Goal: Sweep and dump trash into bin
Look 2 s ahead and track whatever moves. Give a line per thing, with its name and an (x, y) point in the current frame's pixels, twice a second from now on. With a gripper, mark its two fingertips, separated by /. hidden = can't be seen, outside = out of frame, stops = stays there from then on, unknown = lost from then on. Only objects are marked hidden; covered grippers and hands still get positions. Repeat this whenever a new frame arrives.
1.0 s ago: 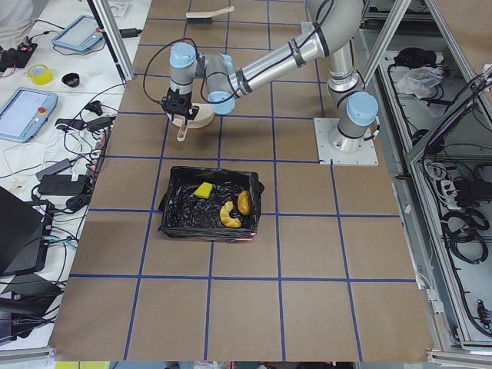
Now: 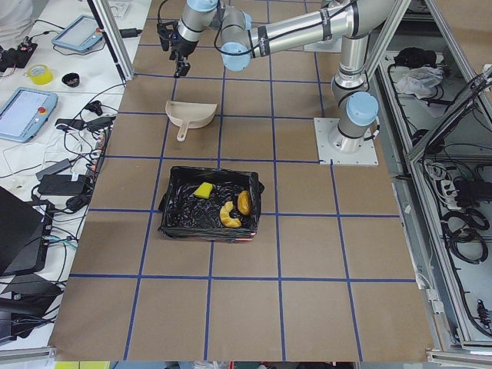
robot's left gripper: (175, 77)/(171, 61) (195, 75)/(195, 57) (217, 77)/(217, 60) (223, 77)/(224, 61) (223, 70)/(224, 55)

